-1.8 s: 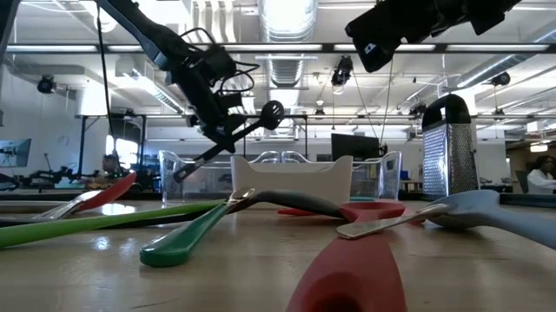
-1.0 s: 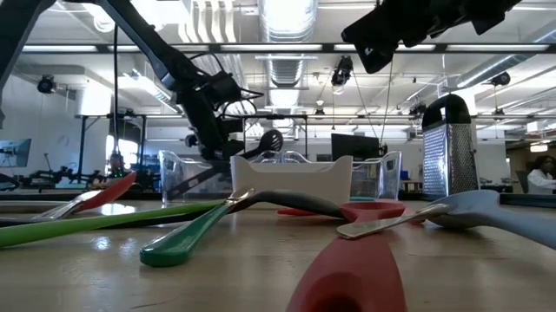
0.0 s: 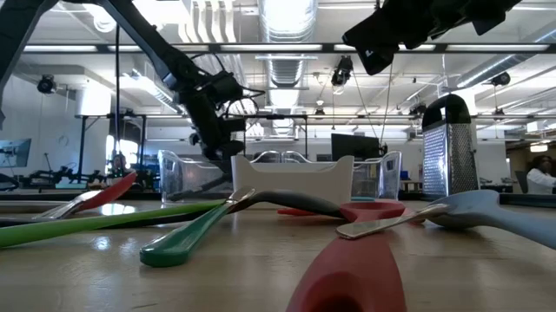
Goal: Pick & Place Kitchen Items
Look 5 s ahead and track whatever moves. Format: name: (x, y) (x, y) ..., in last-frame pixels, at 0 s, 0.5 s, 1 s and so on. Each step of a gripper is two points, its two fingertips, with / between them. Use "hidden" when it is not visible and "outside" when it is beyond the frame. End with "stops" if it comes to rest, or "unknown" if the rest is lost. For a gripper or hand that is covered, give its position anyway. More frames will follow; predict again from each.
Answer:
silver table knife: (69, 206) (69, 206) (69, 206) (69, 206) (69, 206) (69, 206) (69, 206) (69, 206) (70, 207) (78, 208) (101, 194)
robot's left gripper: (226, 167)/(231, 169) (232, 110)/(237, 110) (216, 44)/(219, 39) (168, 65)/(162, 64) (109, 122)/(93, 123) (92, 159)/(72, 161) (88, 178)/(67, 178) (78, 198)/(55, 198) (80, 211)/(58, 212) (76, 215)/(68, 216) (91, 194)/(84, 194)
robot's right gripper: (345, 37)/(345, 38) (345, 48)/(345, 49) (347, 50)/(346, 51) (344, 51)/(344, 51) (341, 49)/(341, 49) (341, 49)/(341, 49) (341, 49)/(341, 49) (342, 49)/(341, 50) (340, 45)/(339, 46) stops

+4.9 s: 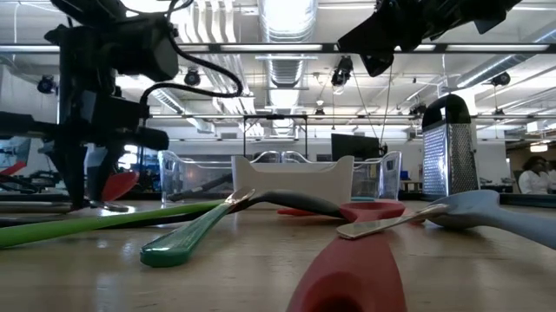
silver table knife: (90, 207) (145, 141) (213, 77) (262, 46) (269, 33) (270, 15) (255, 10) (238, 8) (237, 7) (240, 7) (245, 8)
robot's left gripper: (87, 203)/(80, 203) (122, 145)/(116, 145) (229, 73)/(226, 74) (274, 43)/(274, 44) (277, 15)/(278, 14) outside outside outside outside outside outside
robot's right gripper: (339, 44)/(338, 44) (339, 44)/(338, 44) (338, 42)/(338, 43) (332, 31)/(332, 32) (322, 5)/(322, 6) outside/(320, 9) outside outside outside outside outside

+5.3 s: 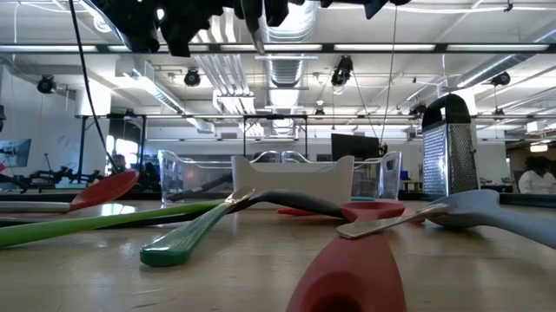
silver table knife: (250, 10) (282, 48) (314, 85) (322, 115) (304, 135) (304, 153) (303, 155) (301, 159) hidden hidden hidden
robot's left gripper: outside outside (257, 7)/outside (265, 16)/(252, 2) outside outside outside outside outside outside outside
robot's right gripper: outside outside (333, 73)/(333, 73) (323, 131)/(323, 130) (307, 141)/(307, 141) (308, 155)/(308, 154) (309, 158)/(308, 158) (309, 162)/(308, 161) (310, 163)/(306, 158) (328, 138)/(324, 133) (378, 110)/(376, 111)

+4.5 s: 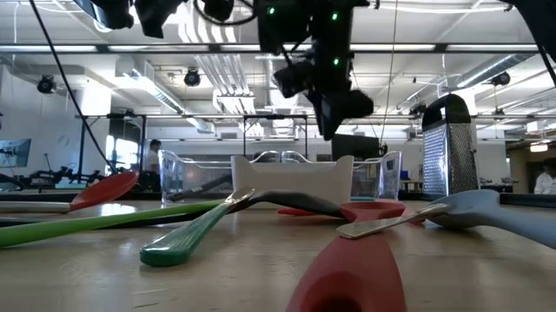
red silicone spatula: (402, 213) (402, 213) (402, 213) (402, 213) (402, 213) (402, 213) (407, 212) (415, 197) (412, 158) (381, 94) (323, 19)
grey serving spoon: (492, 217) (492, 217) (492, 217) (492, 217) (492, 217) (492, 217) (496, 218) (504, 213) stops
small silver spoon: (395, 221) (395, 221) (395, 221) (395, 221) (395, 221) (395, 221) (397, 220) (408, 221) stops
robot's left gripper: outside outside (226, 24)/(220, 16) (200, 39)/(196, 33) (197, 33)/(192, 27) (197, 34)/(192, 28) (197, 36)/(192, 29) (197, 36)/(192, 30) (197, 39)/(192, 32) (197, 39)/(193, 33) (210, 31)/(206, 24)
robot's right gripper: (328, 138)/(324, 133) (378, 110)/(376, 111) (415, 106)/(415, 109) (407, 139)/(416, 146) (385, 178)/(404, 182) (385, 213)/(407, 213) (392, 222)/(404, 221) (387, 199)/(389, 199) (398, 158)/(400, 158) (369, 87)/(370, 87) outside

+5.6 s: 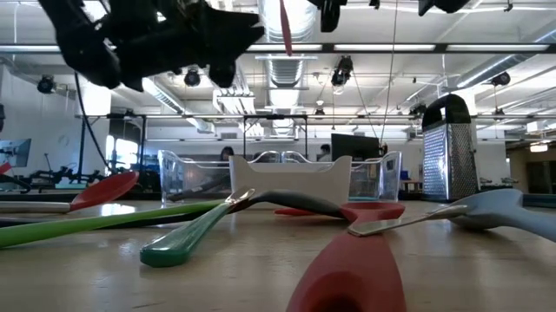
red silicone spatula: (284, 10) (279, 13) (277, 13) (276, 16) (269, 50) (262, 76) (259, 54) (255, 54) (258, 54) (261, 54) (299, 71)
robot's left gripper: (266, 32)/(261, 21) (283, 33)/(275, 15) (288, 29)/(280, 12) (285, 22)/(283, 18) (271, 80)/(271, 77) (244, 115)/(245, 114) (221, 76)/(221, 72) (229, 60)/(229, 54) (229, 62)/(230, 57) (230, 62)/(231, 56) (233, 73)/(232, 49)
robot's right gripper: outside outside outside outside outside (330, 4)/(329, 7) (308, 25)/(308, 19) (293, 15)/(291, 8) (291, 40)/(289, 34) (288, 62)/(287, 59) (314, 76)/(314, 76)

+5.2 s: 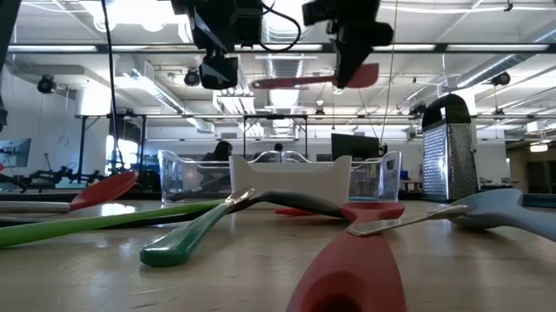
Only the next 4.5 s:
red silicone spatula: (317, 80) (339, 107) (339, 131) (340, 153) (339, 170) (337, 183) (336, 191) stops
robot's left gripper: (229, 82)/(227, 55) (252, 92)/(249, 74) (296, 79)/(294, 63) (275, 56)/(273, 46) (236, 24)/(231, 9) (233, 20)/(227, 5) (231, 35)/(226, 18) (230, 42)/(224, 26) stops
robot's right gripper: (341, 87)/(341, 86) (352, 116)/(352, 115) (356, 141)/(356, 141) (353, 160)/(353, 159) (349, 177)/(349, 177) (350, 192)/(350, 191) (345, 167)/(347, 165) (304, 107)/(304, 110) (268, 134)/(267, 134) (253, 175)/(253, 175)

